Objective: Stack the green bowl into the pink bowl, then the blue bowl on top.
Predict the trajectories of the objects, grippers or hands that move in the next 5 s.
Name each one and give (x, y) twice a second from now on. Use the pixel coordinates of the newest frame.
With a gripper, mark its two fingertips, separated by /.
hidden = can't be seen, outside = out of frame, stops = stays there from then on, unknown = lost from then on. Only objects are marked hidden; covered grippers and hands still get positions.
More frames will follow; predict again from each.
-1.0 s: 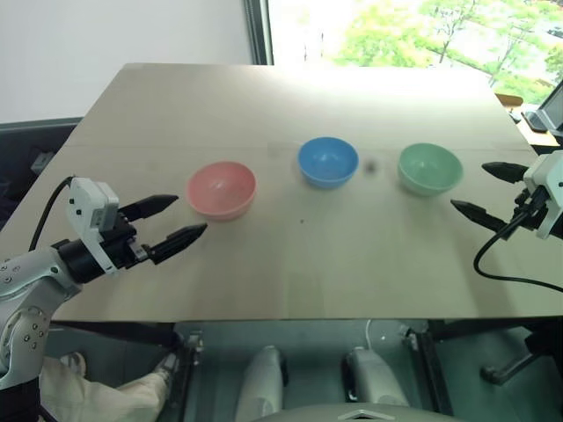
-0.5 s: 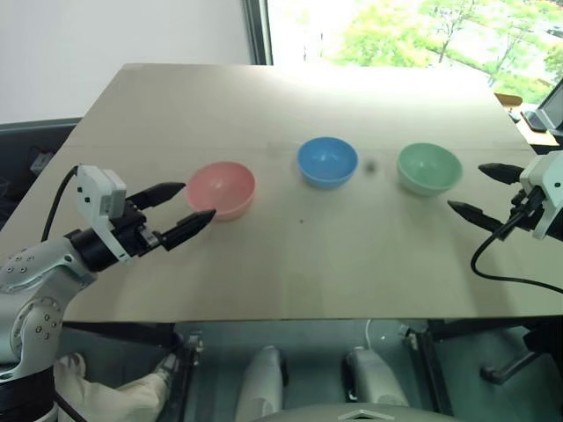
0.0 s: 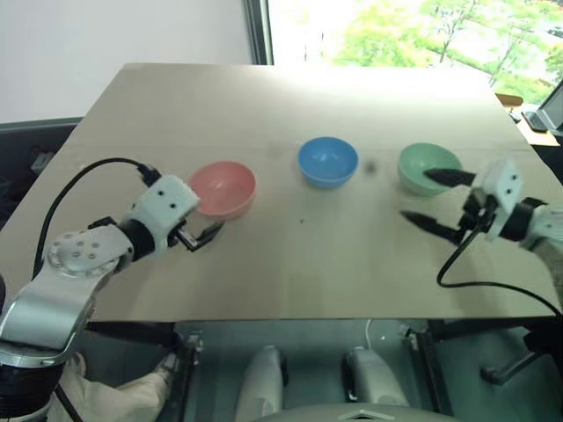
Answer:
pink bowl: (221, 190) (216, 186) (249, 190) (318, 210) (335, 220) stops
green bowl: (430, 169) (430, 169) (430, 169) (430, 169) (430, 169) (430, 169) (432, 167) (400, 173) (354, 210) (339, 220) (339, 220)
left gripper: (193, 197)/(224, 222) (216, 199)/(230, 220) (250, 214)/(265, 223) (312, 241)/(317, 248) (310, 207)/(312, 248) (253, 184)/(275, 221) (237, 194)/(261, 235) (230, 188)/(255, 224) (231, 173)/(256, 207) (259, 146)/(272, 180) (322, 164)/(312, 180)
right gripper: (423, 172)/(399, 212) (392, 189)/(375, 232) (402, 195)/(383, 236) (414, 206)/(391, 246) (416, 204)/(391, 244) (412, 181)/(389, 214) (416, 174)/(401, 190) (390, 194)/(374, 204) (348, 209)/(337, 240) (379, 165)/(350, 204) (430, 183)/(392, 213)

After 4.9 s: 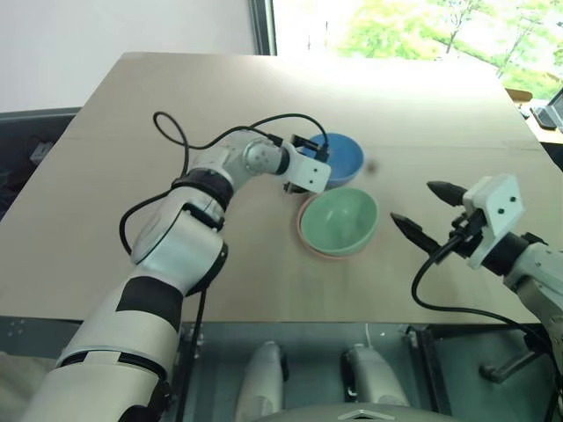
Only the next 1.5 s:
blue bowl: (333, 160) (332, 143) (344, 176) (335, 204)
left gripper: (322, 165)/(311, 182) (323, 159)/(316, 172) (328, 179)/(331, 207) (316, 180)/(313, 230)
right gripper: (427, 183)/(390, 214) (444, 183)/(404, 213) (464, 193)/(422, 221) (454, 203)/(418, 235)

